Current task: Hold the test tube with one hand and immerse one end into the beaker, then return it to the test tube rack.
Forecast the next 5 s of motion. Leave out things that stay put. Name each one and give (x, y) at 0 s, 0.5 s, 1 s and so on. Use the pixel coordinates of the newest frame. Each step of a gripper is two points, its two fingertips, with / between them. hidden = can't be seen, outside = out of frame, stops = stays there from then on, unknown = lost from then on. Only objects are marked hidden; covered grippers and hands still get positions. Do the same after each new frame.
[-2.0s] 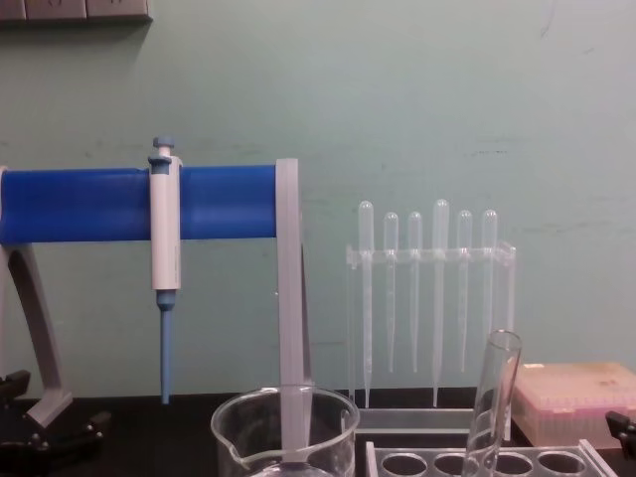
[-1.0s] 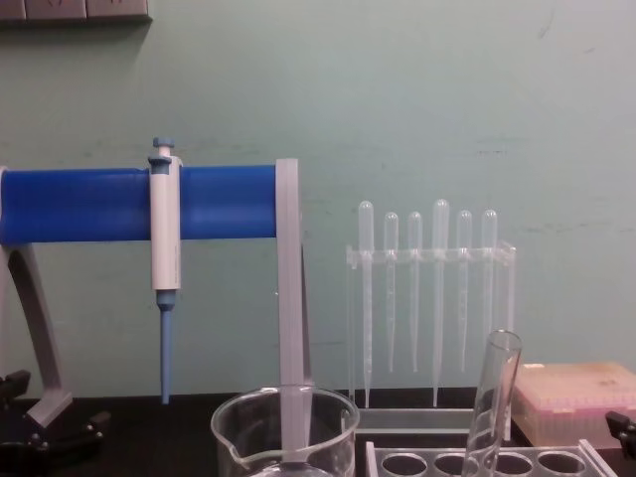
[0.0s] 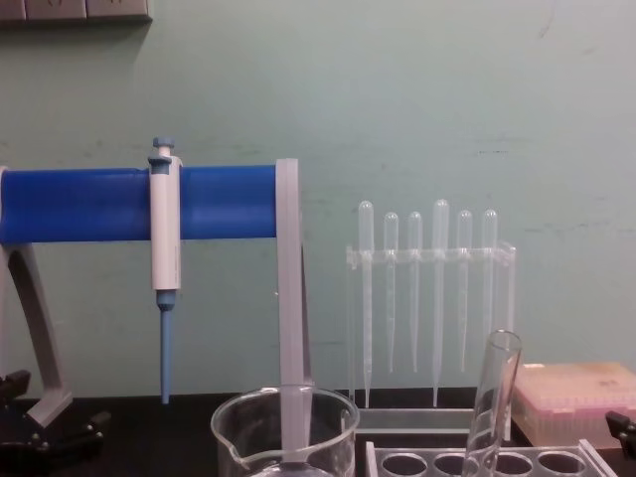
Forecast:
glass test tube: (484, 451) (484, 451) (484, 451) (484, 451) (484, 451) (484, 451) (484, 451) (484, 451) (484, 451) (481, 427) (476, 386)
robot's right gripper: (615, 423)/outside (615, 423)/outside (628, 393)/outside outside (587, 448)/(616, 374) (496, 453)/(529, 376) (451, 440)/(490, 374) (449, 436)/(486, 376) (458, 419)/(479, 386) (468, 409)/(478, 393) (464, 349)/(473, 336)

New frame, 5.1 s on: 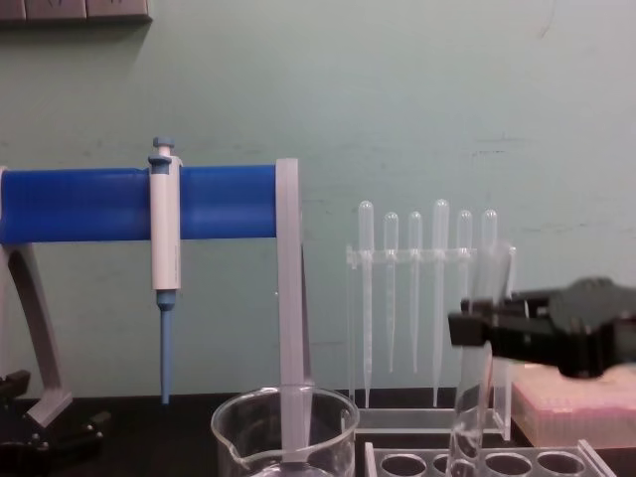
glass test tube: (475, 378) (469, 331) (463, 284) (462, 264) stops
robot's right gripper: (459, 331)/(468, 319) (448, 237)/(457, 228) (443, 206)/(453, 198) stops

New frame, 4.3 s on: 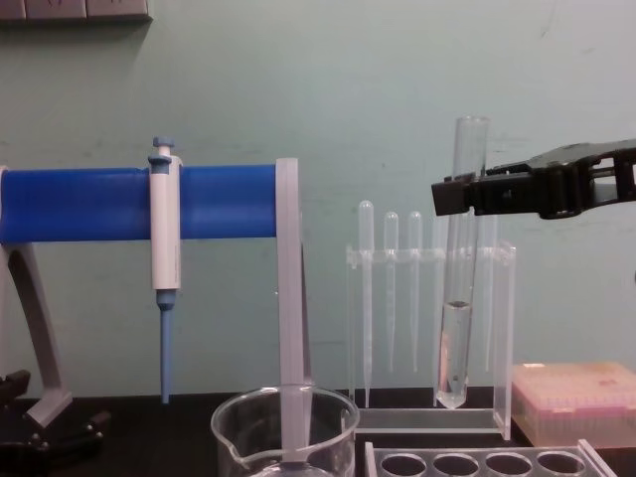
glass test tube: (462, 262) (462, 262) (462, 262) (462, 262) (462, 262) (462, 262) (448, 257) (378, 227) (321, 250) (297, 324) (295, 399)
robot's right gripper: (444, 203)/(454, 195) (444, 203)/(454, 195) (444, 203)/(454, 195) (444, 203)/(454, 195) (444, 203)/(454, 195) (444, 203)/(454, 195) (444, 203)/(453, 196) (370, 159)/(380, 152) (297, 177)/(308, 171) (276, 272)/(288, 261) (273, 347)/(285, 332)

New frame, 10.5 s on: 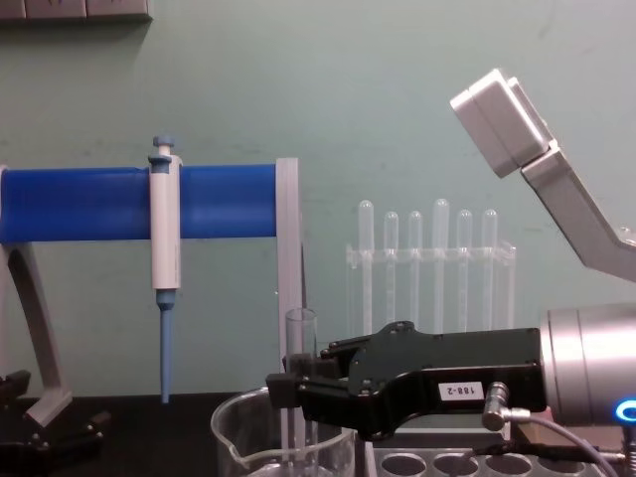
glass test tube: (302, 437) (302, 437) (302, 437) (301, 428) (299, 419) (332, 321) (393, 274) (478, 309) (487, 357) (485, 396) (479, 429)
robot's right gripper: (279, 390)/(291, 374) (279, 390)/(291, 374) (279, 390)/(291, 374) (279, 390)/(291, 374) (277, 370)/(289, 354) (297, 252)/(308, 240) (379, 198)/(389, 186) (468, 258)/(476, 245) (471, 302)/(478, 287) (467, 348)/(475, 332) (460, 396)/(468, 379)

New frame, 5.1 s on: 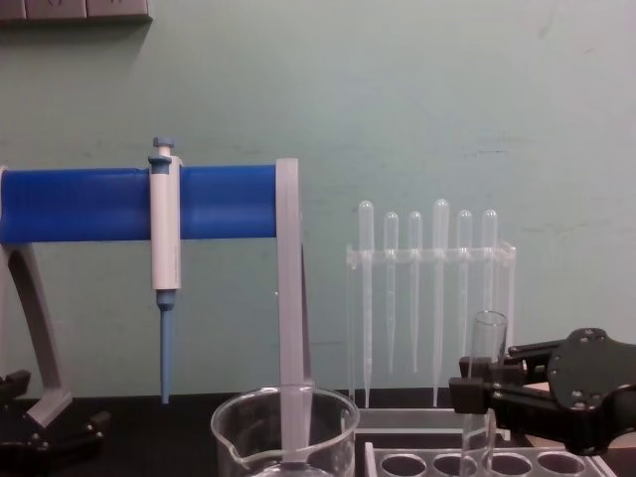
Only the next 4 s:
glass test tube: (478, 435) (483, 451) stops
robot's right gripper: (460, 396)/(468, 379) (455, 400)/(468, 369) (460, 307)/(497, 257) (550, 309)/(623, 277) (564, 380)/outside (558, 388)/outside stops

